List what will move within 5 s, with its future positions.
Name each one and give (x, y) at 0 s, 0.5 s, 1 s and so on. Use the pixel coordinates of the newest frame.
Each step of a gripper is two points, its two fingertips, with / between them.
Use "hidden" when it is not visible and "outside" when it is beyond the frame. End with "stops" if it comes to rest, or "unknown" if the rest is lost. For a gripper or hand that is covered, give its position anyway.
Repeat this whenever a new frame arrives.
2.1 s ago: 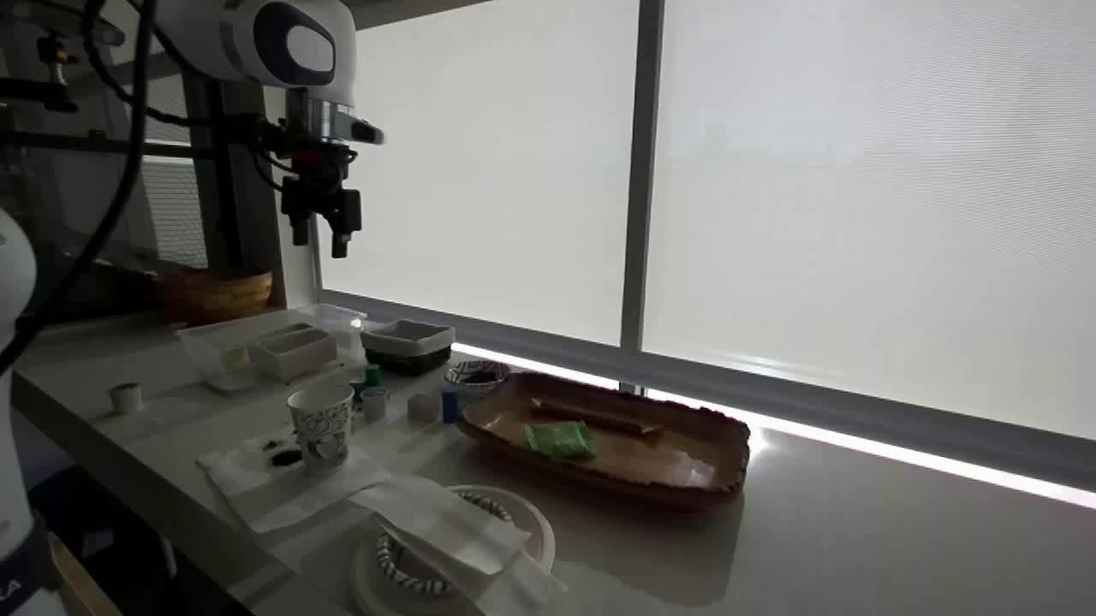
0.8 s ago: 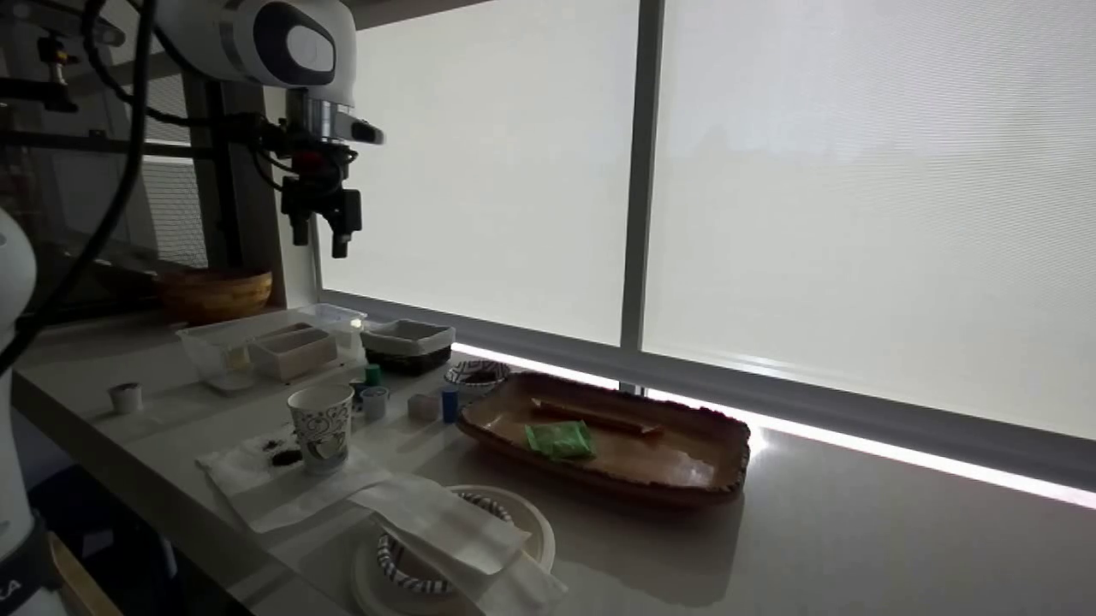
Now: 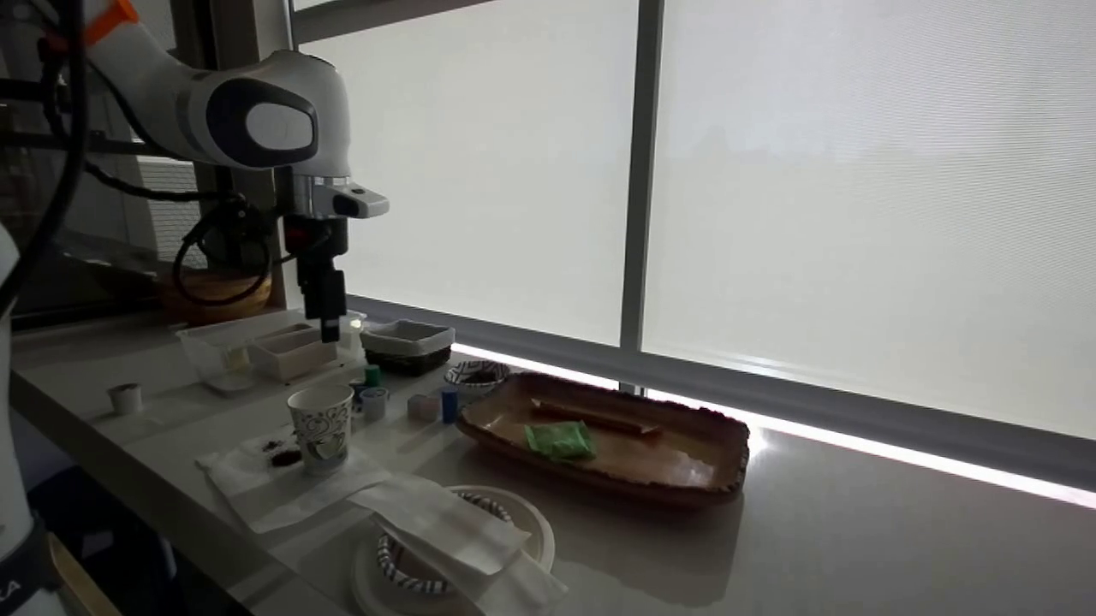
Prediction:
patterned paper cup: (322, 426) (322, 426) (322, 426) (322, 426) (322, 426) (322, 426) (322, 426) (322, 426) (318, 430) (324, 418) (338, 390)
gripper: (332, 340)/(315, 319) (358, 338)/(339, 317) (363, 355)/(340, 338) (370, 347)/(334, 338) (372, 347)/(323, 347) (372, 374)/(320, 375) (376, 391)/(322, 393) (368, 417)/(320, 418) (349, 431)/(335, 431) (347, 417)/(346, 417) (361, 379)/(359, 379)

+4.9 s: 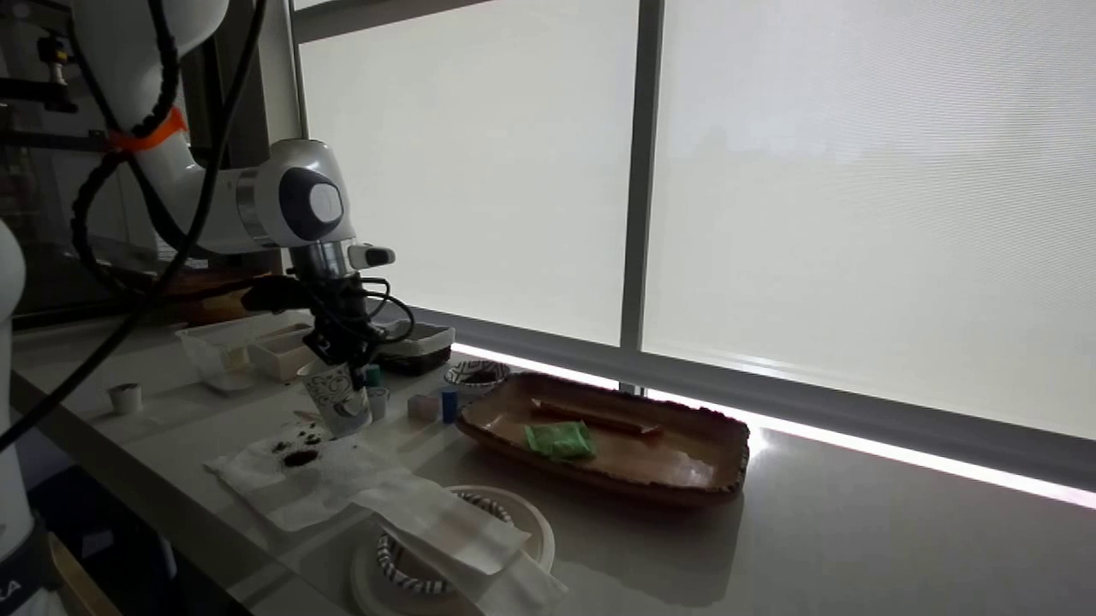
patterned paper cup: (337, 397) (344, 346) (361, 329) (355, 340) (346, 353) (345, 360) (351, 366) (352, 367) (348, 367) stops
gripper: (359, 387)/(358, 387) (362, 334)/(361, 334) (379, 313)/(377, 314) (376, 321)/(375, 321) (356, 346)/(355, 346) (358, 338)/(357, 338) (364, 349)/(363, 350) (363, 346)/(362, 346) (362, 349)/(362, 349) (352, 344)/(351, 345) (348, 348)/(347, 349)

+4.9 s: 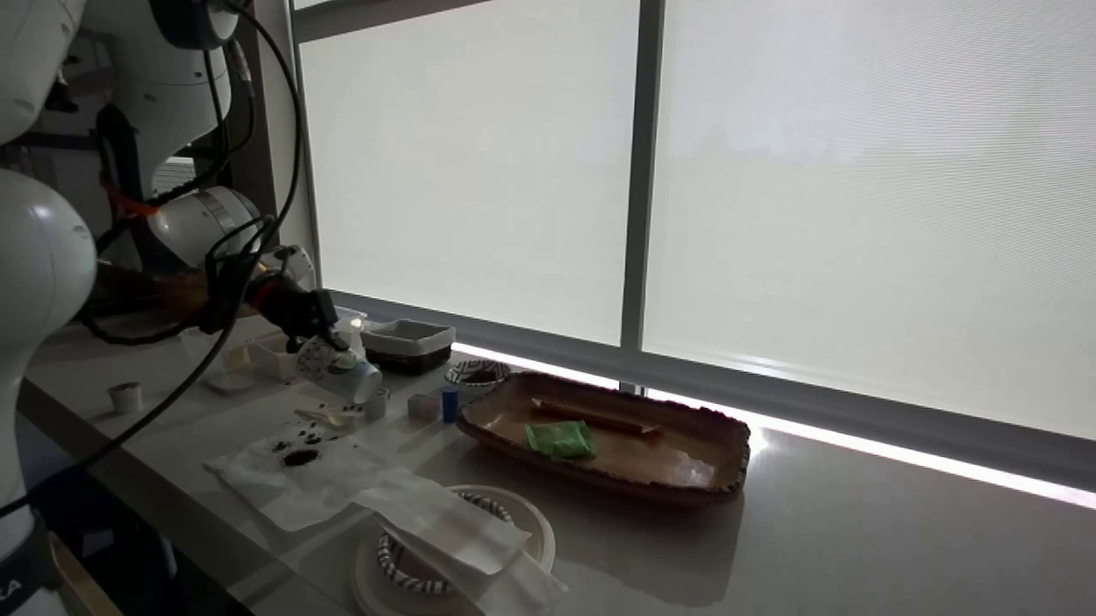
patterned paper cup: (341, 368) (346, 368) (349, 368) (349, 366) (349, 363) (353, 358) (347, 349) (339, 337) (336, 334) (340, 334) (345, 334)
gripper: (346, 348)/(346, 349) (351, 345)/(351, 346) (356, 348)/(356, 349) (355, 345)/(355, 346) (351, 340)/(351, 341) (354, 336)/(354, 338) (346, 326)/(346, 327) (337, 314)/(337, 316) stops

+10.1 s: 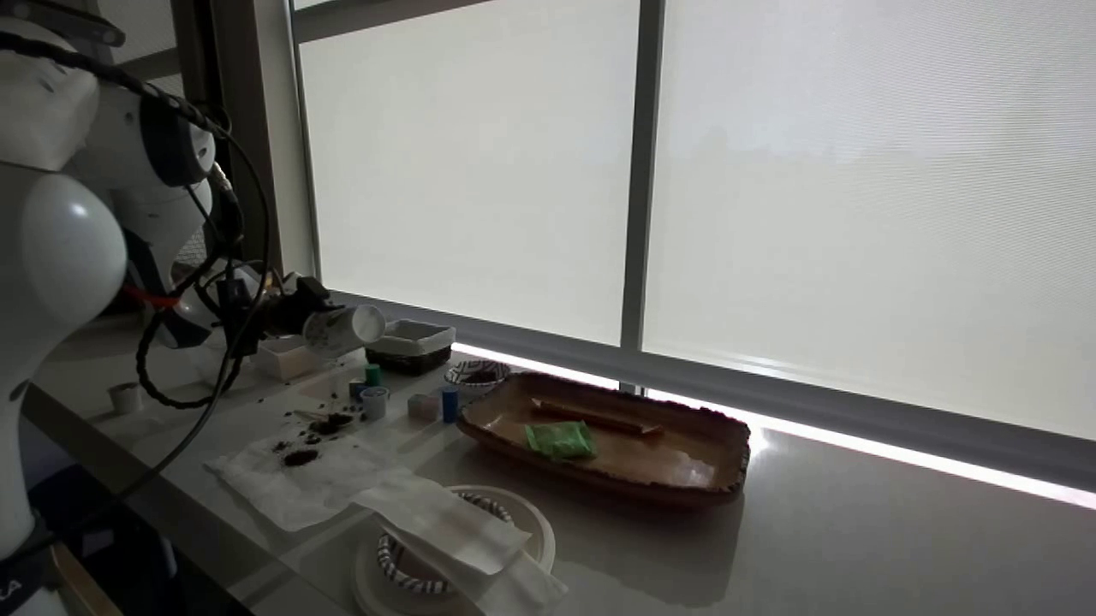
patterned paper cup: (342, 329) (342, 348) (337, 350) (331, 352) (332, 368) (334, 383) (336, 383) (336, 384) (340, 394) (344, 403) (346, 411)
gripper: (341, 306)/(341, 307) (342, 324)/(342, 325) (342, 338)/(342, 339) (328, 329)/(328, 330) (334, 357)/(334, 358) (336, 367)/(336, 367) (337, 368)/(337, 368) (338, 369)/(338, 369) (350, 378)/(350, 378) (350, 402)/(349, 401) (348, 411)/(348, 410)

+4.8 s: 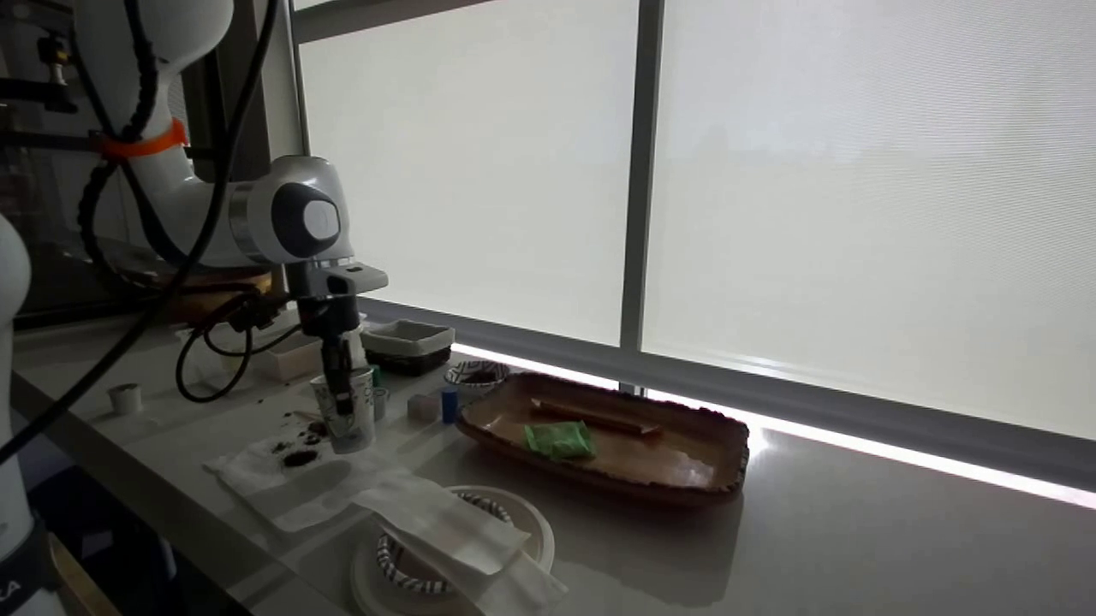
gripper: (347, 411)/(347, 410) (347, 415)/(347, 415) (346, 427)/(346, 425) (356, 423)/(361, 405) (356, 388)/(362, 369) (339, 344)/(345, 329) (295, 349)/(298, 331) (284, 361)/(286, 344) (285, 374)/(289, 357) (295, 368)/(308, 346) (300, 380)/(319, 357)

